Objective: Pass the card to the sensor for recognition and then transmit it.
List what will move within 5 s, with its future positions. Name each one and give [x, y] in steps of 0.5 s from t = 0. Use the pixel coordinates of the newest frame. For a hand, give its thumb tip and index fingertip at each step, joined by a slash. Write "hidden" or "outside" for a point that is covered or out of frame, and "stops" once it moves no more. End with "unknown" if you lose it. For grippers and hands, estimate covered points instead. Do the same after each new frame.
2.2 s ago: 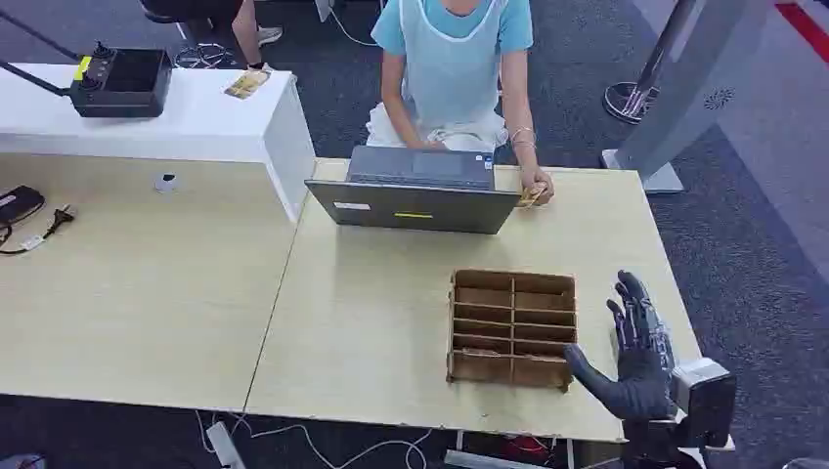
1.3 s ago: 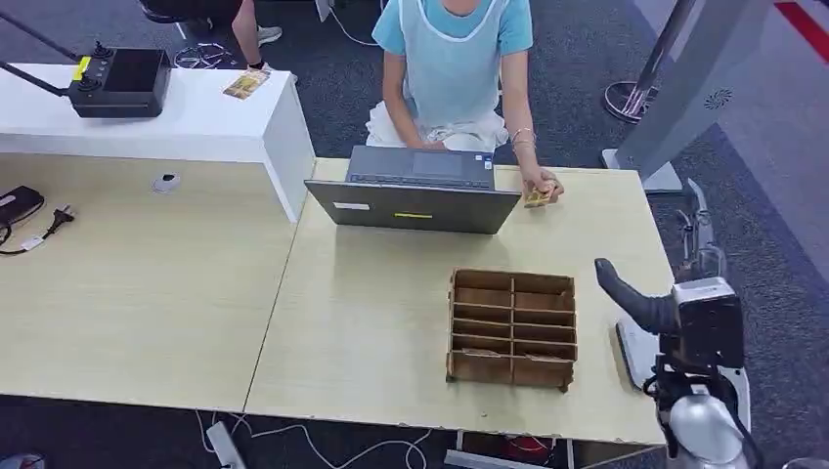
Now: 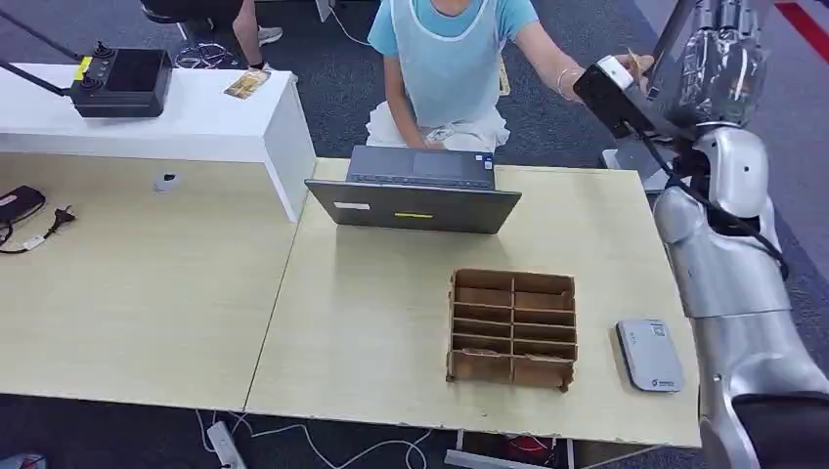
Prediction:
yellow printed card: [635, 65] [649, 64] [663, 63] [676, 61] [694, 61] [699, 84] [692, 143] [719, 218] [738, 278] [736, 305] [727, 318]
right robot hand: [652, 97]/[701, 3] [661, 91]/[696, 22] [670, 84]/[691, 40] [680, 79]/[692, 50] [694, 78]/[707, 47] [701, 92]/[719, 69] [703, 143]/[727, 133] [731, 218]/[754, 213] [748, 278]/[771, 276] [745, 306]/[768, 303] [735, 319]/[758, 316]
human hand on the right: [630, 58]/[646, 62] [644, 57]/[658, 63] [659, 56]/[669, 63] [667, 57]/[674, 66] [612, 113]/[621, 118] [531, 193]/[541, 194] [525, 191]/[534, 196] stops

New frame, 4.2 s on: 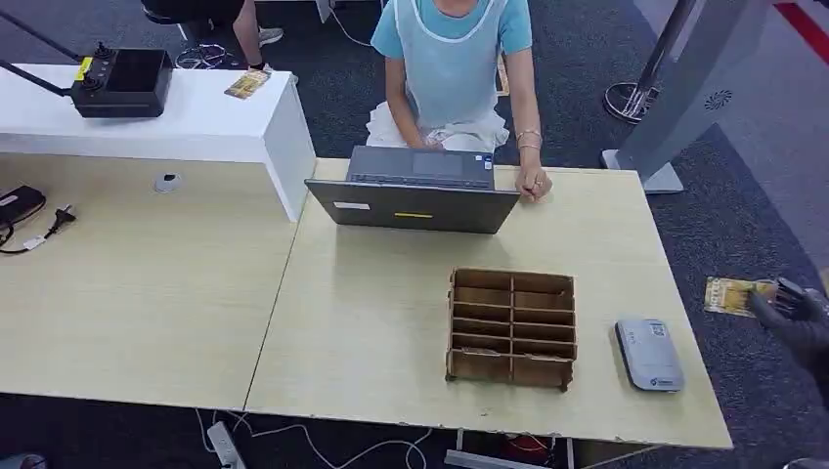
yellow printed card: [742, 297] [732, 310] [723, 324] [710, 337] [698, 339] [692, 342] [689, 348] [685, 355] [686, 353] [694, 337] [701, 321]
right robot hand: [751, 298]/[775, 295] [741, 311]/[764, 308] [731, 324]/[754, 321] [719, 336]/[740, 332] [707, 337]/[728, 334] [702, 340]/[722, 336] [697, 345]/[717, 342] [692, 351]/[712, 348] [693, 349]/[712, 345] [702, 334]/[722, 330] [711, 318]/[732, 316]

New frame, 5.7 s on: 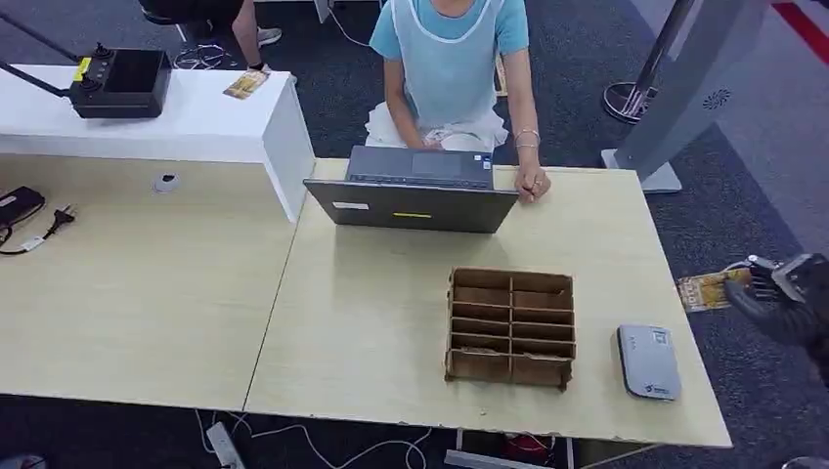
yellow printed card: [715, 289] [648, 140] [623, 136] [598, 131] [574, 127] [575, 127] [578, 127] [576, 134] [564, 152] [552, 169] [545, 180]
right robot hand: [727, 284]/[750, 280] [661, 140]/[674, 123] [632, 138]/[641, 119] [603, 136]/[609, 114] [574, 135]/[576, 110] [577, 136]/[580, 110] [579, 138]/[589, 93] [593, 153]/[619, 83] [629, 186]/[660, 117] [665, 219]/[702, 151] [661, 256]/[698, 186]
human hand on the right: [523, 190]/[532, 196] [522, 189]/[531, 194] [537, 165]/[542, 174] [552, 142]/[553, 154] [567, 118]/[563, 133] [569, 119]/[564, 133] [573, 118]/[569, 133] [570, 124]/[570, 140] [558, 146]/[562, 160] [546, 167]/[553, 180] [538, 180]/[547, 192]

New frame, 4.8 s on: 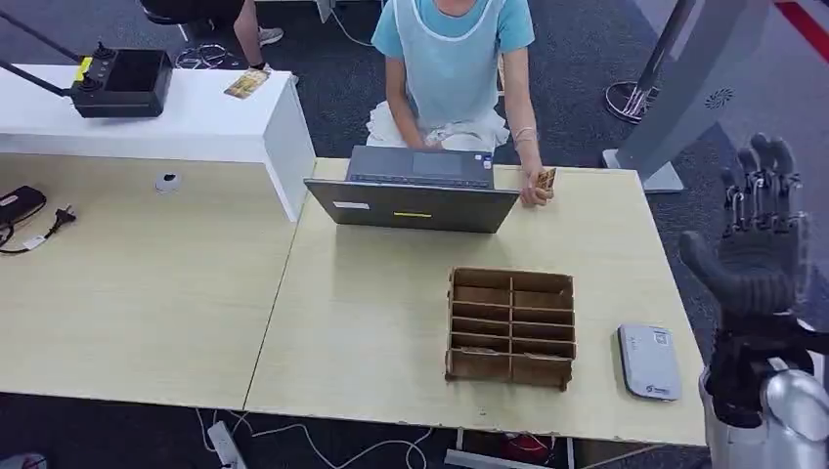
right robot hand: [686, 238]/[727, 171] [622, 282]/[655, 209] [557, 325]/[584, 247] [507, 362]/[527, 280] [517, 373]/[525, 294] [524, 372]/[527, 305] [529, 364]/[532, 314] [534, 362]/[537, 317] [538, 361]/[543, 317] [572, 371]/[573, 350] [587, 377]/[586, 364]

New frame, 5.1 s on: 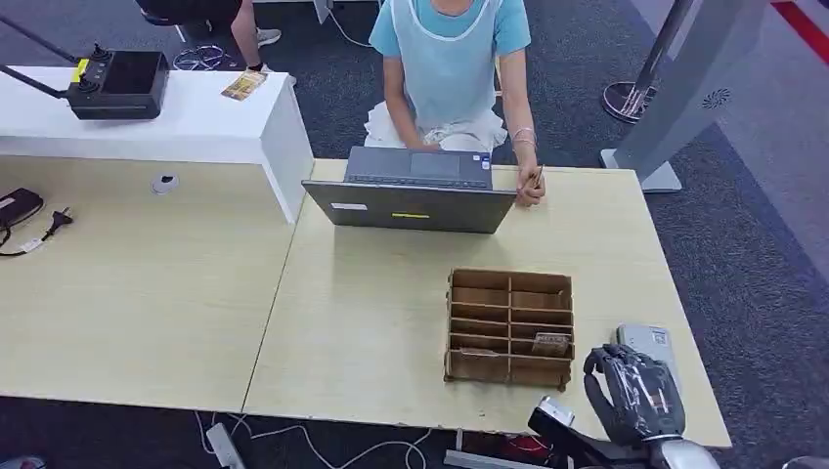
yellow printed card: [551, 345] [551, 345] [551, 345] [551, 345] [551, 345] [551, 345] [552, 345] [553, 358] [557, 355] [544, 360] [547, 328]
right robot hand: [588, 377]/[587, 364] [569, 384]/[575, 307] [562, 379]/[568, 308] [555, 375]/[561, 308] [551, 373]/[557, 311] [554, 375]/[558, 319] [556, 374]/[560, 328] [565, 361]/[563, 341] [566, 361]/[569, 341] [565, 367]/[558, 349] [571, 332]/[559, 313]

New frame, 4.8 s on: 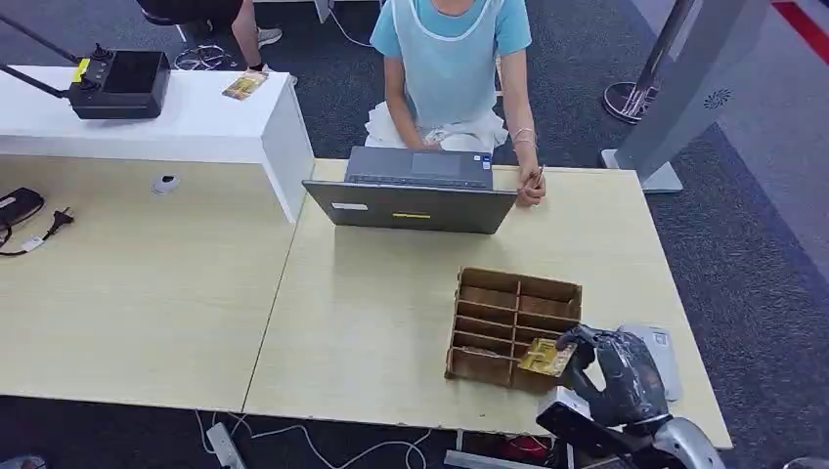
yellow printed card: [538, 179] [538, 179] [538, 178] [538, 178] [538, 178] [535, 161] [525, 119] [525, 111] [527, 110] [539, 123] [552, 180]
yellow printed card: [548, 358] [545, 284] [516, 160] [499, 85] hidden hidden hidden hidden hidden [541, 118] [553, 178]
right robot hand: [570, 363]/[561, 343] [574, 285]/[557, 268] [545, 157]/[529, 134] [522, 79]/[510, 51] [519, 83]/[515, 54] [530, 92]/[529, 64] [539, 99]/[539, 71] [547, 105]/[551, 79] [550, 100]/[569, 63] [602, 58]/[646, 4] [679, 83]/[729, 70]
human hand on the right: [532, 179]/[540, 190] [532, 179]/[540, 190] [533, 179]/[541, 190] [534, 179]/[541, 189] [533, 179]/[540, 189] [532, 160]/[539, 171] [524, 119]/[541, 132] [525, 110]/[546, 126] [528, 108]/[545, 122] [536, 119]/[557, 131] [547, 179]/[560, 190]

